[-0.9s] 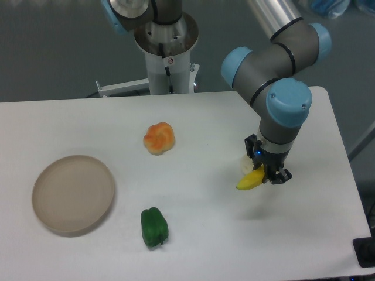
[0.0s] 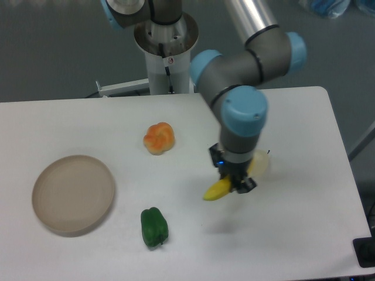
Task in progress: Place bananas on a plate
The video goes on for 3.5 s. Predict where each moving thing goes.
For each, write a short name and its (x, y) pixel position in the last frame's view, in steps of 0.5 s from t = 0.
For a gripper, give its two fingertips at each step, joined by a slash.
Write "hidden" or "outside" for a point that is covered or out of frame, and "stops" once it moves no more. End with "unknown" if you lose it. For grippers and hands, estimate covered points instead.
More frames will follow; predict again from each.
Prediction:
yellow banana: (236, 176) (160, 179) (103, 182) (80, 191) (79, 199) stops
gripper: (236, 184)/(233, 181) (153, 192)/(151, 189) (99, 191)/(97, 189) (77, 203)/(73, 198) (79, 217)/(61, 193) (139, 221)/(115, 198) (228, 212)/(203, 187) (266, 200)/(241, 175)

